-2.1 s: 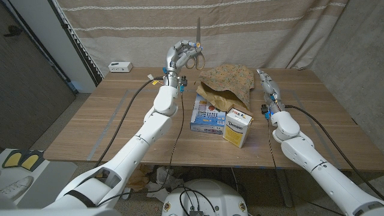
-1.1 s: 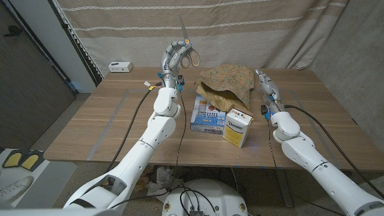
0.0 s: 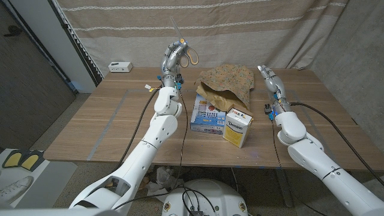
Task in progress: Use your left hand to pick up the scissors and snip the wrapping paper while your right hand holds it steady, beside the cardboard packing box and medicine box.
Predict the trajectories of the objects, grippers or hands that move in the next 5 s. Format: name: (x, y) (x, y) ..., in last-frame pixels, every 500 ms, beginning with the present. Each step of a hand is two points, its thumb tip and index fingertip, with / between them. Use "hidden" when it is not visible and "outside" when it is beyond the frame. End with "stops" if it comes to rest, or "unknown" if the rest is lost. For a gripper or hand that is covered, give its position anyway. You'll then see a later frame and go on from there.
gray and yellow scissors: (185, 46) (182, 43) (177, 42) (176, 41) (176, 41) (176, 41) (177, 40) (180, 39) (182, 37) (185, 36) (188, 36)
left robot hand: (186, 43)/(181, 42) (182, 41)/(177, 39) (177, 38)/(172, 37) (176, 37)/(171, 37) (175, 37)/(170, 37) (176, 37)/(171, 37) (177, 36)/(172, 36) (180, 35)/(175, 35) (183, 33)/(178, 34) (186, 31)/(181, 32) (188, 32)/(184, 32)
right robot hand: (262, 71)/(259, 67) (259, 69)/(256, 65) (258, 66)/(254, 62) (249, 64)/(247, 61) (240, 64)/(241, 61) (233, 65)/(236, 61) (229, 65)/(232, 61) (225, 66)/(230, 61) (224, 64)/(228, 58) (222, 62)/(226, 54) (219, 62)/(223, 54)

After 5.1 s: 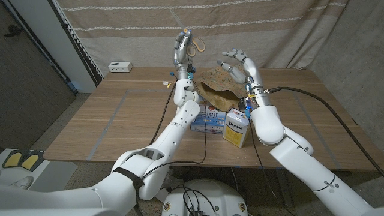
gray and yellow scissors: (188, 36) (190, 37) (191, 38) (192, 38) (194, 38) (197, 38) (199, 38) (201, 38) (202, 38) (204, 38) (205, 39)
left robot hand: (189, 32)/(184, 32) (190, 33)/(186, 33) (192, 33)/(187, 34) (193, 34)/(188, 34) (195, 34)/(190, 34) (198, 34)/(193, 35) (200, 34)/(195, 35) (201, 34)/(197, 34) (203, 34)/(198, 35) (205, 35)/(200, 35) (207, 35)/(202, 36)
right robot hand: (218, 62)/(223, 53) (217, 63)/(222, 56) (216, 63)/(220, 57) (213, 64)/(217, 57) (211, 65)/(215, 58) (212, 64)/(215, 57) (213, 63)/(216, 56) (213, 63)/(216, 55) (212, 63)/(215, 54) stops

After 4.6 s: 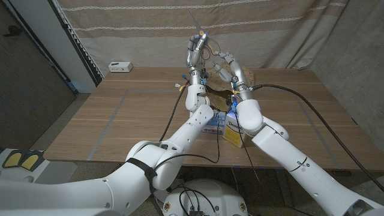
gray and yellow scissors: (204, 38) (206, 39) (207, 39) (209, 40) (210, 40) (212, 41) (214, 41) stops
left robot hand: (206, 35)/(200, 35) (208, 35)/(203, 36) (209, 36)/(204, 36) (211, 36)/(206, 37) (212, 37)/(207, 37) (214, 37)/(209, 38) (216, 38)/(211, 38) stops
right robot hand: (213, 62)/(215, 53) (214, 62)/(216, 51) (214, 61)/(216, 50) (214, 60)/(217, 49) (213, 60)/(218, 49) (213, 60)/(219, 51) (214, 59)/(220, 52) (214, 59)/(221, 52) stops

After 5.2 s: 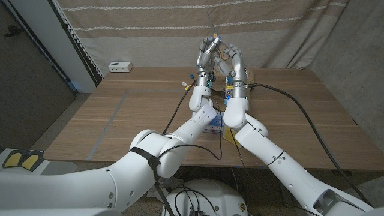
gray and yellow scissors: (217, 42) (216, 42) (215, 41) (217, 42) (220, 43) (221, 43) (222, 44) (224, 44) stops
left robot hand: (218, 38)/(213, 38) (218, 38)/(213, 38) (217, 38)/(212, 38) (220, 39)/(214, 38) (221, 40)/(216, 39) (223, 40)/(218, 40) (225, 41)/(219, 40) (226, 41)/(221, 41) stops
right robot hand: (215, 58)/(224, 50) (213, 57)/(221, 48) (212, 55)/(219, 46) (214, 58)/(221, 47) (217, 59)/(224, 49) (218, 61)/(227, 50) (220, 61)/(228, 50) (222, 61)/(229, 51) stops

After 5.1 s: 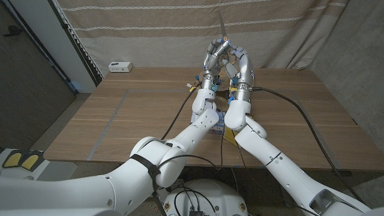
gray and yellow scissors: (226, 45) (226, 45) (226, 45) (226, 45) (226, 46) (227, 46) (229, 45) (231, 45) (233, 45) (236, 45) (238, 48)
left robot hand: (228, 43)/(223, 41) (228, 43)/(223, 41) (227, 43)/(222, 41) (225, 41)/(220, 40) (221, 39)/(220, 37) (220, 37)/(220, 33) (214, 32)/(215, 28) (210, 30)/(212, 26) (207, 29)/(210, 25) (204, 28)/(207, 24) (198, 28)/(201, 23)
right robot hand: (224, 61)/(230, 52) (224, 61)/(230, 52) (224, 61)/(230, 53) (224, 61)/(230, 53) (225, 61)/(230, 54) (226, 60)/(231, 54) (228, 60)/(233, 54) (230, 59)/(235, 54) (232, 59)/(236, 54) (235, 60)/(239, 55) (237, 62)/(241, 57)

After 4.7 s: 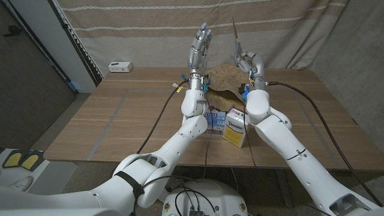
gray and yellow scissors: (237, 46) (238, 49) (240, 51) (242, 53) (245, 52) (244, 53) (243, 55) (244, 56) stops
left robot hand: (203, 28)/(205, 23) (196, 28)/(198, 23) (187, 31)/(190, 27) (176, 34)/(179, 29) (167, 36)/(170, 32) (162, 39)/(165, 34) (159, 41)/(162, 37) (159, 43)/(162, 39) (160, 44)/(163, 40) stops
right robot hand: (236, 61)/(240, 55) (237, 62)/(241, 58) (236, 61)/(242, 60) (239, 62)/(244, 62) (242, 61)/(243, 63) (241, 61)/(239, 65) (239, 61)/(235, 66) (239, 60)/(234, 66) (239, 58)/(232, 66) stops

